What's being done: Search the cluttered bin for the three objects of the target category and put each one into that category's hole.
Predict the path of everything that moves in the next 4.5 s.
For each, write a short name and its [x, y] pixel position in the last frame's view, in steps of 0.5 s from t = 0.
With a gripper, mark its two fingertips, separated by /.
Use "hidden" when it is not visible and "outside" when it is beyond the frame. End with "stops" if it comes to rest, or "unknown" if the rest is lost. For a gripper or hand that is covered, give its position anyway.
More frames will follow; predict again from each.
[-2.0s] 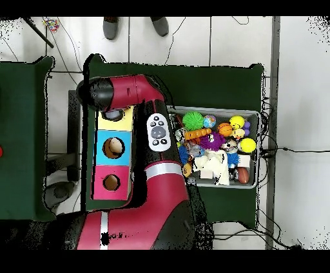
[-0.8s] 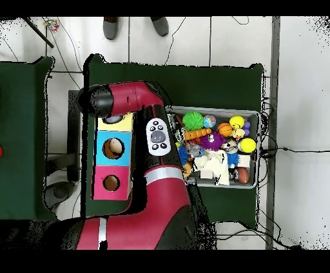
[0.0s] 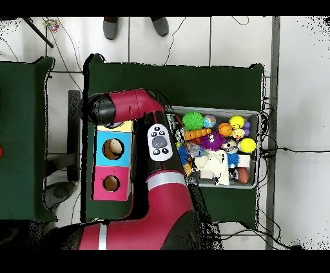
gripper: [119, 108]/[119, 108] [119, 111]/[119, 111] [121, 117]/[121, 117] [120, 120]/[120, 120] [119, 120]/[119, 120] [119, 122]/[119, 122] [118, 124]/[118, 124] [110, 115]/[110, 115] [102, 97]/[102, 97] [99, 89]/[99, 89]

